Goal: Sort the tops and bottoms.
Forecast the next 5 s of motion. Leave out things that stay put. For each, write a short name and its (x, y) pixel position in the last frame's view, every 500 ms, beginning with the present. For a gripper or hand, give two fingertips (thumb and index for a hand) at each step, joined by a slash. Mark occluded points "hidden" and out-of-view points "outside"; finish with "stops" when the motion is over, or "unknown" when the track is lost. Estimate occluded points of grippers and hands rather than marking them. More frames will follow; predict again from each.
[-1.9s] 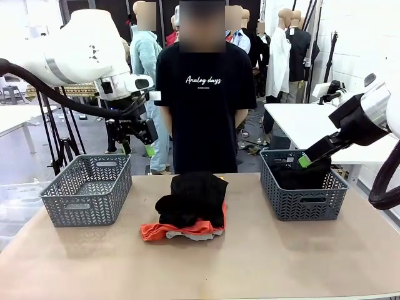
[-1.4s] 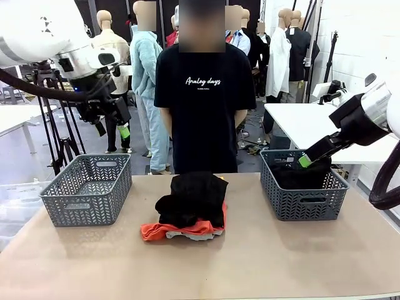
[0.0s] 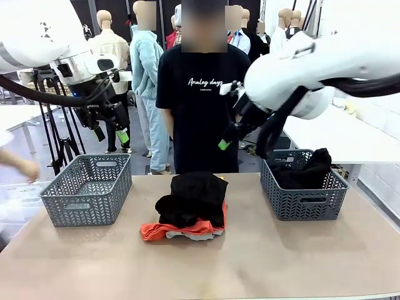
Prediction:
robot's right gripper: (239, 140)/(222, 147) (240, 135)/(223, 142) (219, 141)/(201, 149) (207, 156)/(190, 163) (205, 168)/(186, 176) (208, 172)/(188, 181) (208, 177)/(185, 184) (210, 181)/(187, 188) (204, 186)/(192, 189) (199, 188)/(197, 189) (198, 187)/(196, 187)

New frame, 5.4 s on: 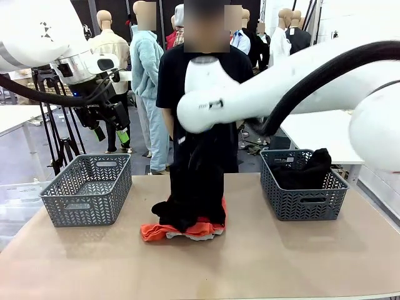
black garment: (193, 196) (196, 164) (198, 164) (207, 124) (204, 134) (209, 129) (206, 133) (207, 133) (207, 133) (207, 133) (214, 116)
hand on the right: outside outside outside outside outside outside (249, 166)/(256, 168) (285, 112)/(291, 119) (277, 120)/(284, 131) (277, 118)/(283, 129) (277, 116)/(283, 126)
robot's right gripper: (196, 161)/(194, 161) (200, 127)/(198, 127) (203, 129)/(201, 129) (211, 78)/(208, 79) (211, 86)/(209, 87) (211, 86)/(209, 86) (211, 86)/(209, 86) (211, 86)/(209, 86) (211, 86)/(209, 86) (211, 86)/(209, 86) (224, 75)/(221, 75)

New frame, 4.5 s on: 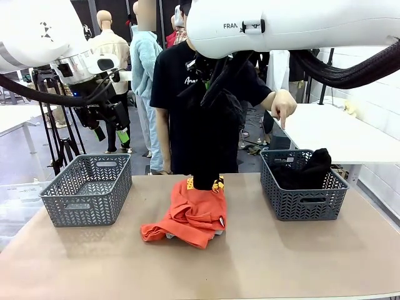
black garment: (207, 133) (214, 116) (309, 108) (293, 111) (298, 112) (298, 125) (301, 143) (302, 144) (301, 156) (295, 169) (294, 167)
hand on the right: (277, 118)/(283, 129) (277, 116)/(283, 126) (276, 112)/(281, 123) outside outside outside (264, 123)/(269, 128) (240, 158)/(244, 162) (238, 166)/(241, 169) outside outside
robot's right gripper: (211, 86)/(209, 86) (224, 75)/(221, 75) (308, 52)/(305, 52) (304, 54)/(301, 55) (304, 53)/(301, 53) (314, 75)/(312, 75) (308, 106)/(307, 106) (310, 102)/(308, 102) (311, 128)/(310, 128) (292, 155)/(290, 155) (288, 152)/(286, 152)

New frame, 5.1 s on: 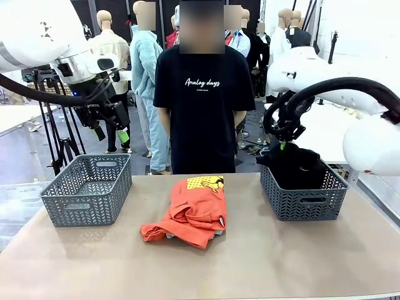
robot's right gripper: (286, 151)/(284, 151) (289, 156)/(287, 156) (292, 159)/(287, 159) (300, 149)/(282, 148) (305, 146)/(281, 145) (304, 146)/(281, 144) (304, 146)/(281, 144) (308, 138)/(284, 140) (315, 126)/(292, 133) (319, 124)/(300, 131) (312, 127)/(295, 134)

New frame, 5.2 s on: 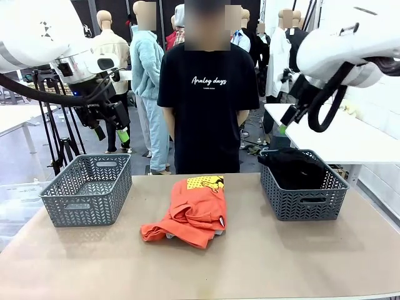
robot's left gripper: (125, 141)/(104, 139) (125, 141)/(104, 139) (125, 141)/(104, 139) (125, 141)/(104, 139) (156, 153)/(135, 154) (195, 169)/(174, 172) (198, 168)/(177, 171) (217, 178)/(195, 181) (204, 175)/(182, 175) (202, 186)/(180, 187) (208, 191)/(186, 192)
robot's right gripper: (296, 123)/(281, 131) (291, 98)/(278, 107) (297, 109)/(284, 117) stops

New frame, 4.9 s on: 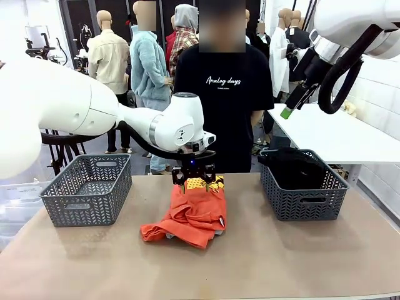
orange top with yellow print: (193, 212) (193, 212) (193, 212) (192, 213) (191, 212) (191, 211) (184, 193) (186, 193) (178, 144) (178, 121) (180, 123)
robot's left gripper: (207, 191)/(185, 192) (209, 194)/(187, 196) (206, 197)/(188, 197) (200, 196)/(194, 196) (197, 195)/(195, 195) (197, 183)/(195, 183) (180, 139)/(177, 139) (180, 140)/(178, 140) (164, 78)/(161, 78) (171, 79)/(168, 79) (169, 76)/(166, 76)

